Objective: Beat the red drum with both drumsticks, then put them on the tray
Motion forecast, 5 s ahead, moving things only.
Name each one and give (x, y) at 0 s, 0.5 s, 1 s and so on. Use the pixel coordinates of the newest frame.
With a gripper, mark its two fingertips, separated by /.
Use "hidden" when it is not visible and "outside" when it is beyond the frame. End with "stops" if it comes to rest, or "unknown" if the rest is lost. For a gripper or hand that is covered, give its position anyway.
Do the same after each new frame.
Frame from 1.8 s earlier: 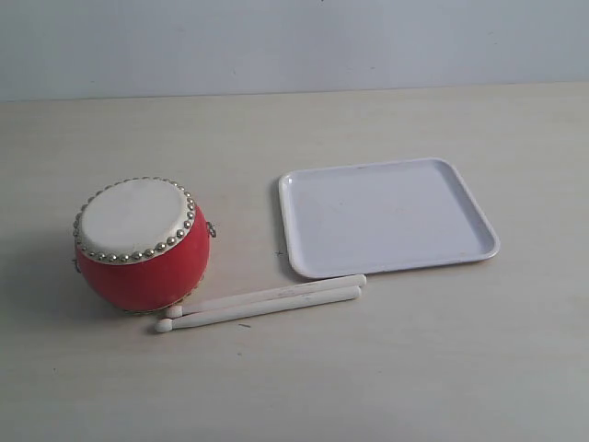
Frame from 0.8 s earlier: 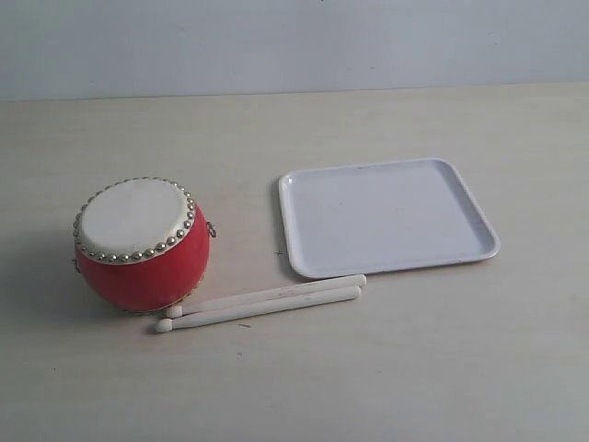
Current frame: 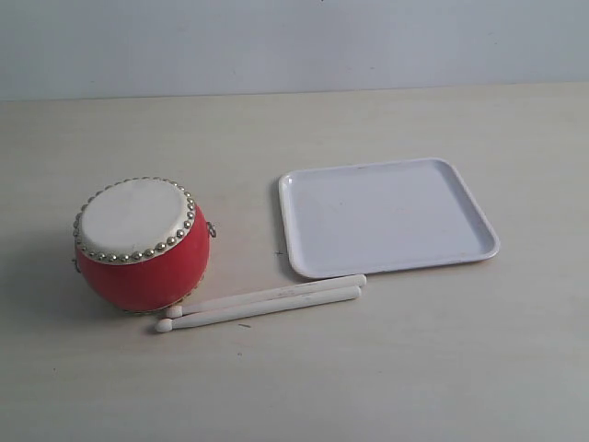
robot's left gripper: outside outside outside outside outside outside outside outside (44, 170)/(44, 170) (123, 288)/(124, 289) (190, 338)/(190, 339)
robot's right gripper: outside outside outside outside outside outside outside (540, 143)/(541, 143) (394, 186)/(394, 186) (351, 280)/(351, 280) (301, 251)/(301, 250)

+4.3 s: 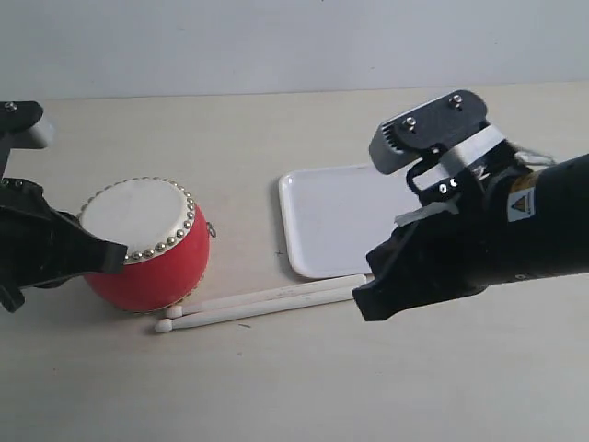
white wooden drumstick: (267, 296) (267, 296) (267, 296) (267, 296) (267, 296) (268, 297) (273, 303) (278, 312) (288, 329) (292, 334) (289, 339)
white wooden drumstick: (259, 308) (259, 308) (259, 308) (259, 308) (259, 308) (260, 310) (265, 316) (268, 324) (276, 339) (281, 346) (280, 353)
red drum: (143, 245) (143, 245) (143, 245) (143, 245) (143, 245) (143, 245) (143, 245) (143, 244) (145, 240) (150, 234) (155, 228)
robot's left gripper: (107, 257)/(108, 257) (183, 324)/(184, 324) (196, 340)/(197, 340) (196, 336)/(196, 336) (196, 334)/(196, 334) (196, 334)/(197, 335) (209, 324)/(209, 324) (207, 341)/(207, 341) (210, 333)/(211, 333) (228, 324)/(228, 325) (241, 324)/(241, 325)
robot's right gripper: (382, 253)/(382, 253) (312, 237)/(312, 236) (276, 258)/(277, 258) (255, 273)/(255, 273) (257, 285)/(258, 285) (265, 282)/(265, 282) (276, 293)/(276, 293) (278, 299)/(278, 299) (280, 316)/(281, 315) (284, 323)/(284, 323) (286, 330)/(286, 330)

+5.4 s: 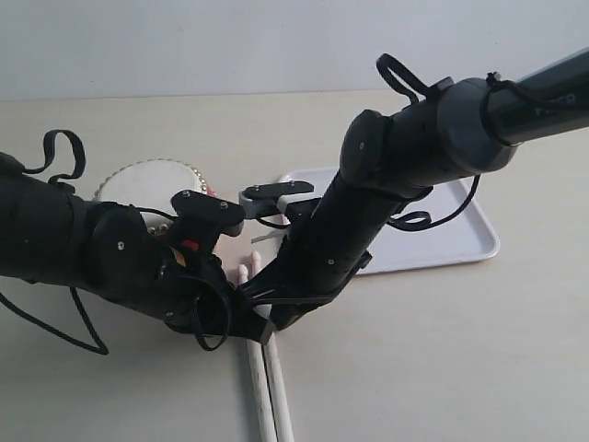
white wooden drumstick: (271, 350) (271, 350) (276, 348) (281, 346) (277, 347) (271, 349) (300, 330) (307, 323) (310, 273) (353, 177) (401, 98)
white wooden drumstick: (258, 365) (258, 365) (258, 365) (258, 365) (252, 366) (244, 367) (240, 367) (239, 367) (239, 367) (240, 367) (257, 367)
robot's left gripper: (244, 319)/(245, 320) (239, 328)/(239, 329) (206, 347)/(207, 347) (171, 358)/(171, 359) (169, 352)/(169, 353) (159, 368)/(160, 368) (162, 365)/(162, 366) (165, 364)/(166, 365) (192, 332)/(193, 332) (209, 350)/(210, 350) (244, 377)/(276, 370)
robot's right gripper: (272, 329)/(272, 329) (280, 328)/(281, 328) (254, 339)/(274, 329) (263, 365)/(290, 352) (264, 367)/(291, 355) (255, 369)/(282, 357) (301, 353)/(324, 341) (309, 345)/(322, 337) (308, 297)/(321, 288) (316, 223)/(331, 214) (399, 122)/(416, 109)

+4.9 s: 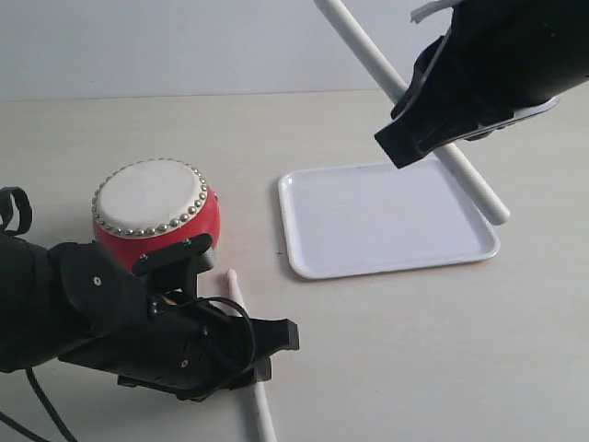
white wooden drumstick: (401, 98) (400, 99) (397, 100) (395, 100) (390, 103) (384, 107) (370, 127) (367, 132) stops
white wooden drumstick: (255, 367) (263, 366) (270, 361) (264, 360) (253, 333) (242, 300) (195, 344) (185, 363) stops
robot's left gripper: (244, 375)/(276, 368) (249, 395)/(280, 387) (260, 395)/(276, 392) (258, 387)/(274, 388) (253, 369)/(268, 374) (239, 326)/(254, 332) (186, 361)/(199, 371) (169, 385)/(183, 395) (176, 386)/(190, 396) (179, 384)/(192, 394) (173, 393)/(189, 404)
robot's right gripper: (398, 124)/(415, 111) (398, 123)/(415, 110) (396, 128)/(413, 115) (395, 130)/(412, 117) (393, 127)/(410, 114) (387, 127)/(404, 114) (368, 161)/(383, 149) stops

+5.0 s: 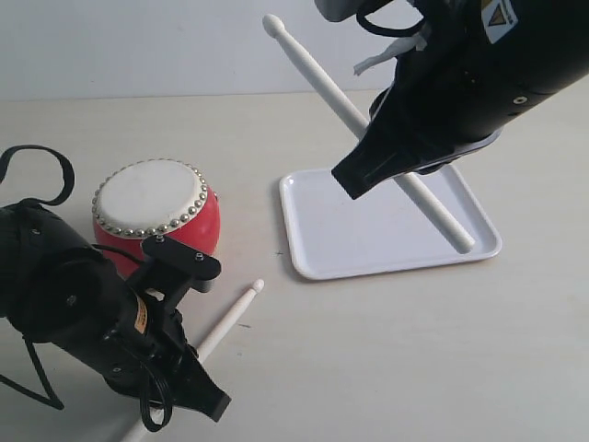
white wooden drumstick: (368, 134) (369, 134) (364, 128) (352, 133) (316, 218) (279, 235) (248, 218) (234, 207) (229, 207) (232, 226) (222, 191)
white wooden drumstick: (188, 366) (188, 367) (183, 351) (144, 274) (38, 228) (9, 230) (17, 237) (32, 248) (42, 265) (47, 244) (53, 273)
robot's left gripper: (173, 393)/(189, 404) (174, 394)/(188, 405) (176, 366)/(189, 377) (136, 288)/(150, 302) outside/(3, 258) outside/(3, 258) (6, 253)/(24, 261) (7, 257)/(24, 265) (10, 256)/(27, 264) (28, 282)/(44, 289) (29, 270)/(46, 277)
robot's right gripper: (368, 161)/(383, 149) (369, 162)/(384, 150) (364, 158)/(380, 146) (352, 163)/(368, 151) (327, 234)/(340, 223) (263, 237)/(277, 226) (254, 251)/(266, 241) (229, 224)/(241, 216) (228, 232)/(241, 223) (234, 246)/(246, 237) (231, 240)/(243, 231)

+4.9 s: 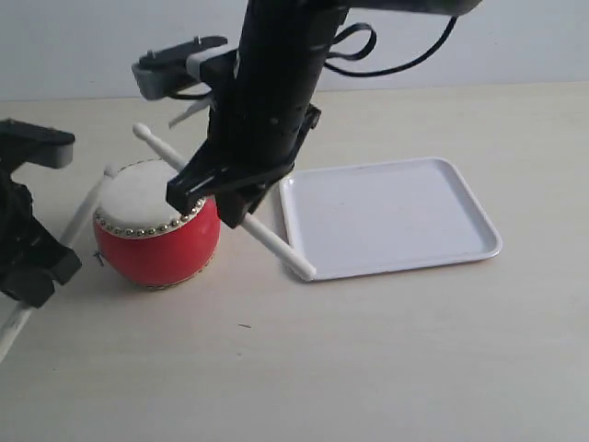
white wooden drumstick: (225, 202) (210, 148) (225, 229) (245, 146) (266, 62) (310, 48) (332, 80) (338, 128) (350, 155) (359, 172) (367, 189)
white wooden drumstick: (52, 265) (58, 305) (49, 231) (108, 162) (167, 93) (261, 106) (290, 114) (303, 149) (312, 173) (322, 188) (331, 203)
robot's left gripper: (35, 310)/(51, 317) (43, 313)/(58, 319) (36, 261)/(53, 267) (66, 212)/(82, 217) (179, 121)/(192, 122) (273, 145)/(285, 147) (297, 145)/(309, 147) (310, 181)/(321, 182) (322, 185)/(333, 186) (337, 198)/(347, 198) (336, 212)/(346, 211)
robot's right gripper: (225, 207)/(238, 198) (217, 182)/(231, 173) (226, 246)/(238, 237) (232, 255)/(244, 246) (261, 96)/(276, 87) (311, 67)/(326, 59) (334, 116)/(346, 109) (333, 159)/(345, 152) (356, 177)/(365, 168) (365, 192)/(374, 183) (369, 197)/(377, 188)

